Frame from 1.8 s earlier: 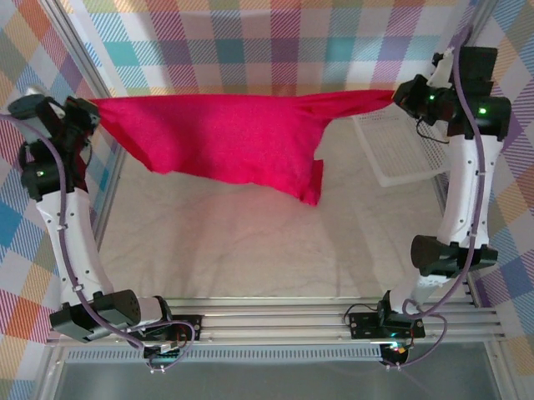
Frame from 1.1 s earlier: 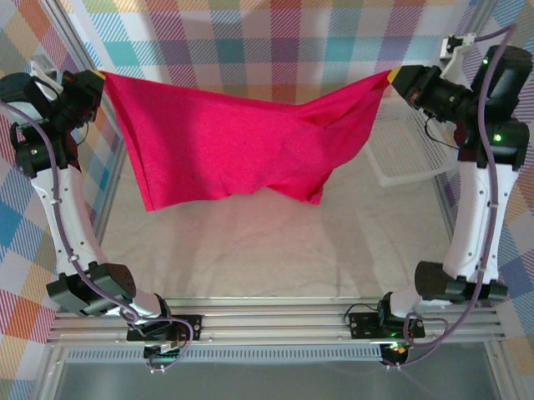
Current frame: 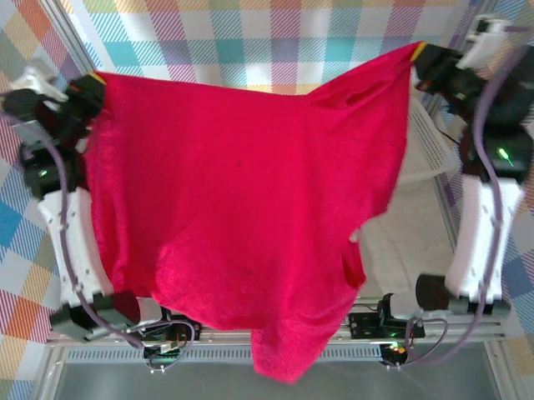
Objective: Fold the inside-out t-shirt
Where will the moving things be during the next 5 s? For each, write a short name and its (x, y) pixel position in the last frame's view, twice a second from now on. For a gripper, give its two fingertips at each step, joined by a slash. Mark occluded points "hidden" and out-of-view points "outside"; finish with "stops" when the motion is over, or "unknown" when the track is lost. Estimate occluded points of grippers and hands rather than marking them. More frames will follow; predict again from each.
red t-shirt: (250, 198) (258, 196) (259, 193) (258, 192) (256, 198) (257, 199) (263, 210) (268, 218) stops
robot's left gripper: (98, 77)/(98, 77) (166, 135)/(166, 135) (166, 151)/(180, 139) (210, 204)/(221, 193) (194, 218)/(208, 207) (200, 172)/(211, 163) (202, 189)/(212, 179) (184, 174)/(194, 164) (169, 146)/(179, 139) (223, 179)/(234, 173) (227, 203)/(236, 199)
robot's right gripper: (420, 45)/(420, 45) (325, 102)/(325, 102) (304, 125)/(321, 132) (303, 199)/(310, 202) (333, 225)/(342, 229) (301, 182)/(308, 186) (319, 220)/(326, 224) (330, 231)/(337, 235) (332, 233)/(339, 237) (314, 164)/(324, 169) (298, 139)/(307, 143)

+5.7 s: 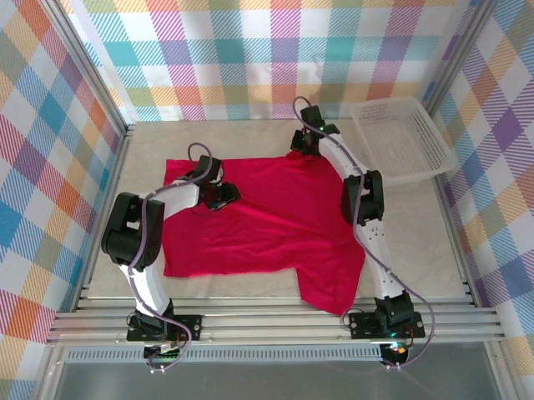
red t-shirt: (268, 218) (268, 218) (268, 217) (268, 216) (267, 207) (264, 193) stops
robot's left gripper: (229, 202)/(237, 198) (229, 202)/(236, 198) (230, 203)/(237, 199) (196, 198)/(206, 190) (188, 173)/(197, 165) (182, 167)/(193, 157) (154, 206)/(163, 196) (164, 235)/(170, 229) (155, 238)/(161, 233) (160, 232)/(170, 226) (160, 235)/(163, 233)
robot's right gripper: (299, 146)/(299, 146) (286, 132)/(286, 132) (271, 114)/(286, 124) (299, 145)/(321, 157) (310, 156)/(330, 169) (309, 138)/(328, 151) (300, 176)/(325, 185) (314, 227)/(340, 235) (315, 232)/(341, 239) (313, 236)/(338, 243) (313, 236)/(338, 244)

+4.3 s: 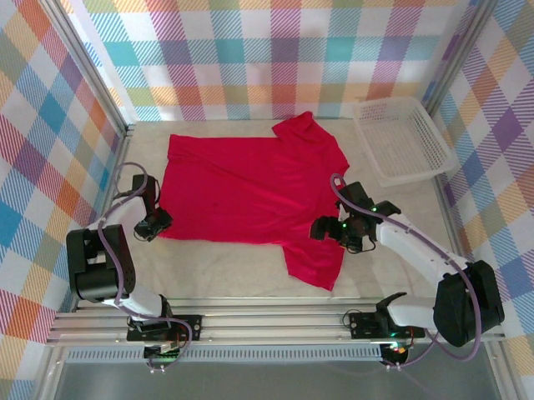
red t-shirt: (264, 193) (264, 193) (264, 192) (265, 191) (267, 190) (268, 188) (265, 174) (258, 175) (251, 181) (243, 186) (262, 204)
robot's left gripper: (156, 235)/(164, 229) (159, 234)/(167, 229) (157, 232)/(157, 232) (164, 211)/(164, 211) (162, 197)/(162, 197) (167, 183)/(167, 183) (154, 157)/(154, 157) (127, 104)/(127, 104) (73, 52)/(73, 52) (65, 60)/(65, 60) (153, 120)/(153, 120)
robot's right gripper: (314, 236)/(339, 244) (313, 236)/(338, 244) (313, 237)/(336, 244) (316, 263)/(334, 268) (315, 278)/(333, 283) (316, 279)/(332, 284) (329, 222)/(329, 222) (367, 128)/(367, 128) (416, 87)/(416, 87) (433, 73)/(433, 73) (349, 93)/(349, 93)

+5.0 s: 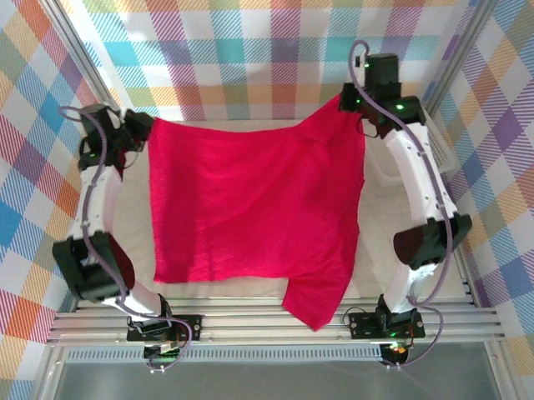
red t-shirt: (262, 204) (267, 203) (267, 203) (268, 213) (270, 221) (272, 223) (272, 223) (272, 223) (272, 223) (272, 221) (272, 217)
robot's left gripper: (152, 119)/(152, 119) (175, 150)/(180, 139) (207, 156)/(220, 144) (209, 208)/(222, 194) (196, 215)/(216, 198) (187, 200)/(208, 184) stops
robot's right gripper: (349, 92)/(349, 92) (319, 109)/(331, 111) (306, 138)/(321, 143) (313, 217)/(327, 224) (327, 227)/(342, 234) (314, 167)/(324, 171) (313, 162)/(327, 167) (314, 169)/(328, 173) (321, 164)/(321, 164) (292, 121)/(303, 125) (303, 153)/(313, 159)

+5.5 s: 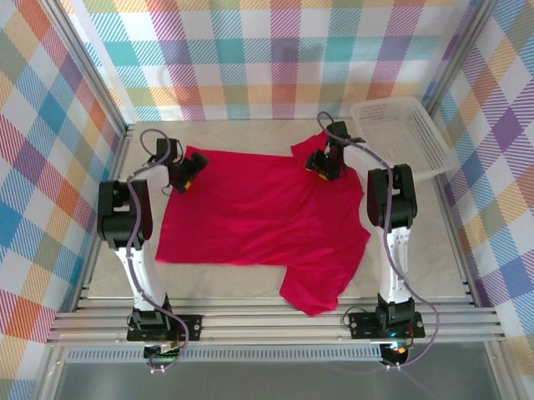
red t-shirt: (271, 213) (268, 188) (268, 188) (268, 189) stops
robot's left gripper: (189, 183)/(204, 166) (186, 164)/(200, 147) (180, 183)/(198, 164) (177, 227)/(194, 206) (153, 225)/(169, 205) (156, 247)/(168, 233) (158, 239)/(158, 239) (157, 231)/(157, 231) (158, 225)/(158, 225) (155, 220)/(155, 220) (149, 219)/(149, 219)
robot's right gripper: (310, 169)/(321, 175) (311, 145)/(321, 151) (307, 152)/(321, 159) (318, 220)/(334, 228) (324, 217)/(342, 225) (327, 247)/(343, 252) (328, 256)/(339, 259) (329, 284)/(339, 287) (325, 282)/(332, 285) (331, 269)/(331, 269) (348, 265)/(348, 265)

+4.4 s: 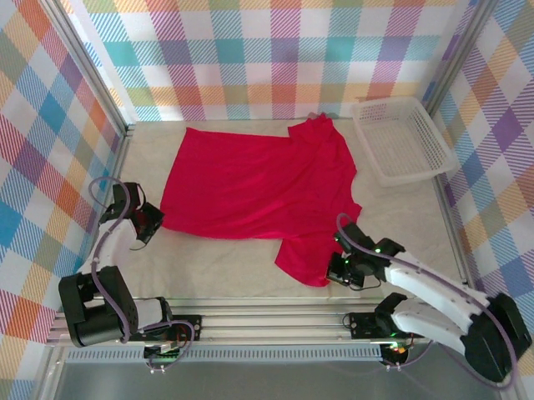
red t-shirt: (268, 190) (268, 192) (267, 194) (267, 194) (266, 190) (266, 186) (266, 186) (265, 188) (261, 200) stops
robot's left gripper: (156, 223)/(156, 223) (150, 218)/(150, 218) (151, 224)/(151, 224) (158, 202)/(158, 202) (166, 181)/(166, 181) (165, 180)/(168, 178) (191, 185)/(207, 174) (178, 208)/(188, 193) (169, 230)/(180, 213) (175, 210)/(190, 195) (183, 214)/(199, 201)
robot's right gripper: (330, 277)/(330, 277) (345, 265)/(345, 265) (351, 264)/(351, 264) (342, 185)/(342, 185) (336, 163)/(336, 163) (332, 155)/(332, 155) (317, 169)/(328, 174) (323, 214)/(333, 219) (337, 231)/(347, 236) (335, 212)/(347, 217) (315, 214)/(326, 217)

